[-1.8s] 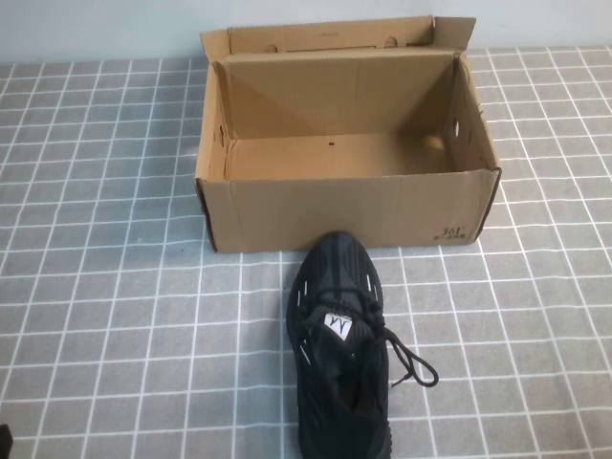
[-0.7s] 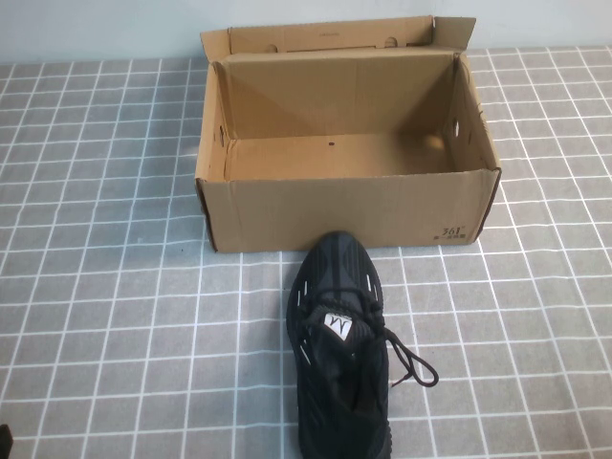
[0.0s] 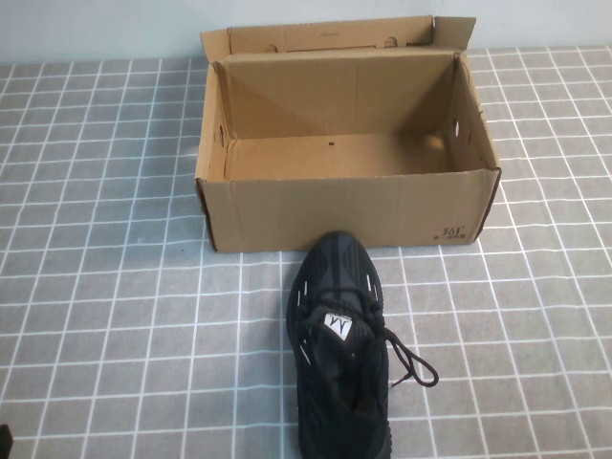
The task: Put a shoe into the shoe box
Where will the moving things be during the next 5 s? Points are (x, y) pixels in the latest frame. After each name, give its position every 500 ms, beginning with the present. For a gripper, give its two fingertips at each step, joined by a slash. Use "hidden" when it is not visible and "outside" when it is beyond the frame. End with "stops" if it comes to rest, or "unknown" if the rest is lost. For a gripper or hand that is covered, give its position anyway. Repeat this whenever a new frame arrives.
black sneaker: (339, 349) (339, 349) (339, 349) (340, 349) (342, 349) (342, 349) (343, 348) (350, 343) (378, 315) (384, 293) (382, 299)
robot's right gripper: outside outside (405, 332)/(406, 331) (308, 358)/(322, 321) (339, 321)/(354, 285) (330, 331)/(347, 296) (335, 335)/(348, 307) (344, 321)/(346, 317) (382, 239)/(385, 234) (386, 211)/(388, 206) (382, 220)/(384, 216)

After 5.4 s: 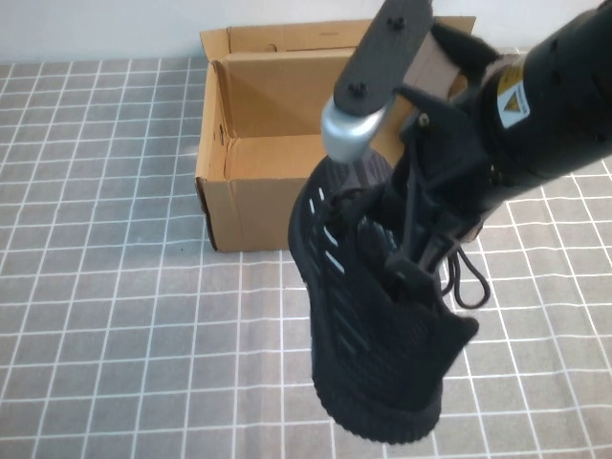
black sneaker: (373, 296) (320, 228) (308, 169) (317, 141) (324, 136) (325, 133) (322, 130) (318, 128) (318, 108) (318, 89) (319, 74)
robot's left gripper: outside outside (162, 140)/(162, 140) (289, 114)/(322, 152) (279, 122)/(337, 165) (289, 106)/(345, 155) (285, 106)/(319, 134) (284, 113)/(288, 116) (282, 114)/(284, 116) (285, 71)/(287, 73) (282, 33)/(283, 35)
robot's right gripper: (378, 212)/(380, 208) (328, 145)/(331, 141) (305, 85)/(309, 83) (333, 69)/(337, 67) (337, 67)/(340, 65) (333, 70)/(337, 68) (330, 70)/(333, 68) (326, 74)/(330, 72) (305, 75)/(330, 63) outside outside

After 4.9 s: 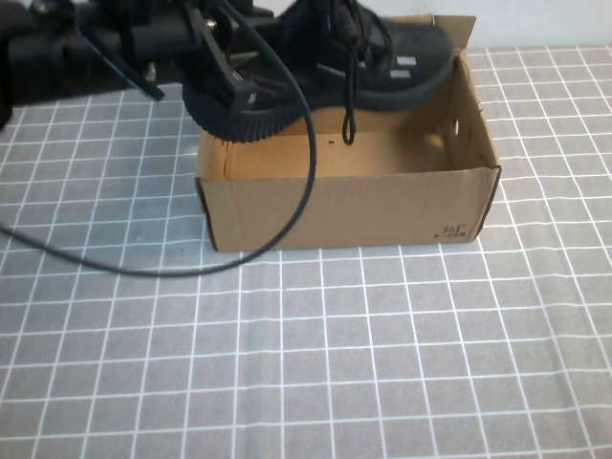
black sneaker: (318, 73) (325, 77) (349, 84) (343, 102) (336, 121) (329, 139) stops
robot's left gripper: (277, 25)/(278, 27) (299, 25)/(300, 26) (321, 40)/(322, 42) (311, 70)/(311, 71) (306, 87)/(306, 88) (291, 60)/(311, 78) (304, 74)/(332, 75) (303, 93)/(331, 95) (323, 112)/(342, 128) (312, 121)/(325, 141) (323, 130)/(333, 151)

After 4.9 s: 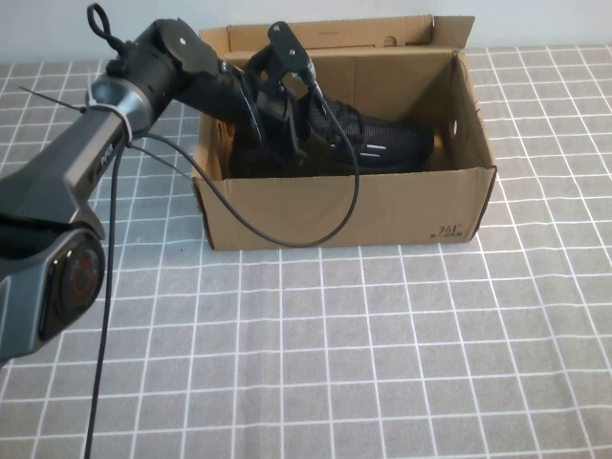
robot's left gripper: (320, 128)/(331, 149) (331, 139)/(331, 141) (339, 130)/(340, 131) (324, 115)/(339, 141) (281, 48)/(310, 75) outside outside outside outside (52, 417)/(52, 417) (54, 420)/(54, 420)

